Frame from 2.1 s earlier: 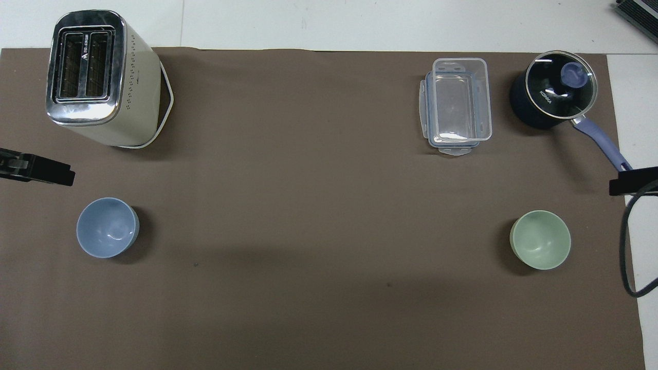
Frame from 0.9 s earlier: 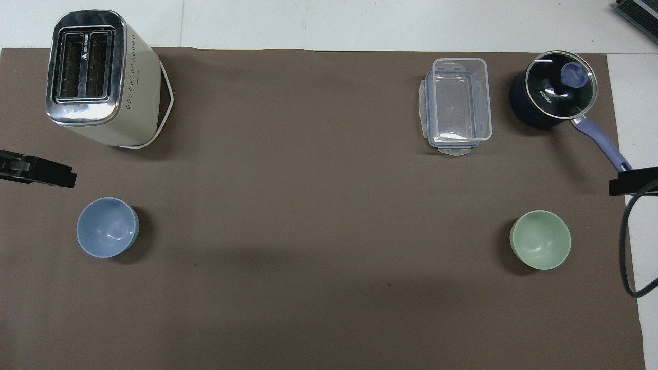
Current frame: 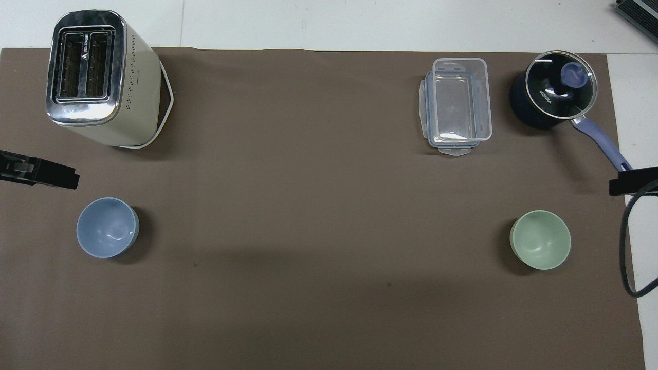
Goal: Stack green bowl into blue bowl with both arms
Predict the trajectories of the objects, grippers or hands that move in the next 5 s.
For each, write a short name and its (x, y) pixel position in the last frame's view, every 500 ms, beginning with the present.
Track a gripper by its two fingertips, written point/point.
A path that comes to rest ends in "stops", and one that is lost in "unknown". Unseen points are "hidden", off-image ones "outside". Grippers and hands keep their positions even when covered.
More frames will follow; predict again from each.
robot's left gripper: (70, 180)/(11, 172) (71, 180)/(13, 172) (71, 180)/(13, 172) (71, 180)/(13, 172) (71, 180)/(13, 172) (72, 180)/(13, 172) (72, 180)/(13, 172) (72, 181)/(14, 172) (74, 186)/(16, 177) (71, 195)/(19, 185) (51, 202)/(4, 195)

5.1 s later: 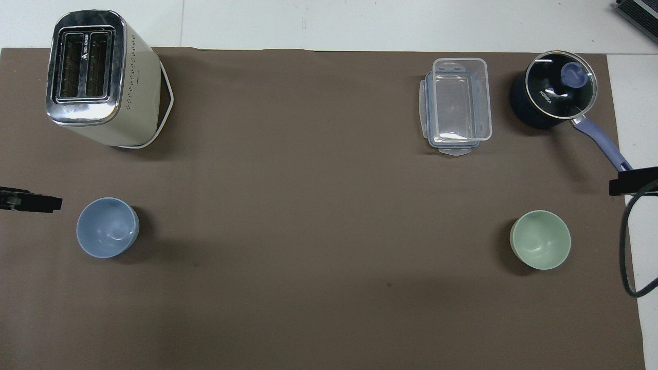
blue bowl: (107, 228) (107, 228) (107, 228) (110, 229) (123, 227) (147, 224) (234, 224) (305, 232) (311, 235) stops
robot's left gripper: (55, 202)/(10, 196) (78, 209)/(40, 205) (97, 220)/(65, 218) (90, 225)/(87, 225) (91, 224)/(89, 224) (135, 217)/(134, 217) (223, 217)/(221, 217) (281, 230)/(280, 231) (288, 232)/(277, 232) (281, 207)/(243, 208) (180, 186)/(134, 184)
robot's right gripper: outside/(616, 187) outside/(616, 187) outside/(616, 187) outside/(616, 187) outside/(616, 187) outside/(617, 188) outside/(608, 191) (632, 199)/(580, 199) (606, 215)/(563, 218) (585, 228)/(548, 230) (574, 231)/(546, 233)

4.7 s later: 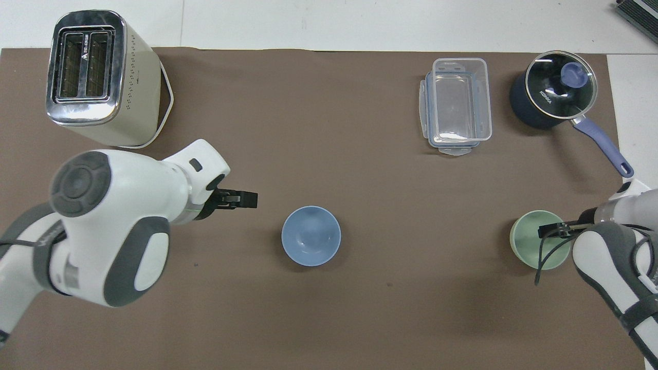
green bowl: (541, 239) (538, 239) (541, 231) (528, 209) (460, 203) (386, 206) (314, 214) (308, 226) (307, 232) stops
robot's left gripper: (255, 200)/(216, 200) (156, 179)/(107, 177) (104, 169)/(50, 162) (107, 179)/(54, 170) (92, 180)/(38, 171) (85, 186)/(29, 176) stops
robot's right gripper: (582, 230)/(545, 232) (569, 231)/(549, 233) (567, 226)/(565, 226) (563, 200)/(561, 201) (482, 198)/(479, 199) (395, 210)/(392, 210) (348, 219)/(346, 219) (342, 231)/(340, 230) (340, 235)/(338, 235) (341, 238)/(339, 238) (351, 238)/(329, 236)

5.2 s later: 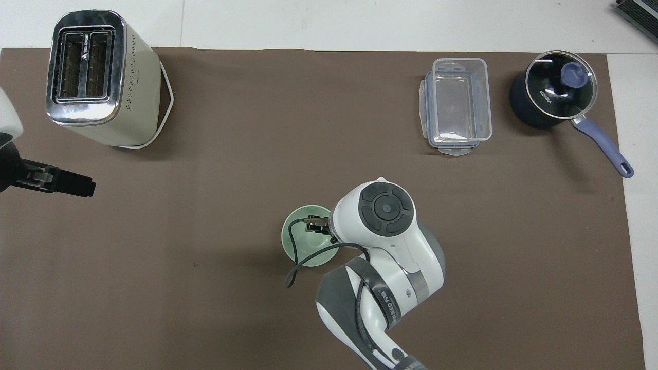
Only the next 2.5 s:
robot's right gripper: (355, 231)/(323, 228) (417, 189)/(374, 186) (481, 166)/(430, 158) (579, 167)/(519, 155) outside/(612, 164) outside/(624, 177)

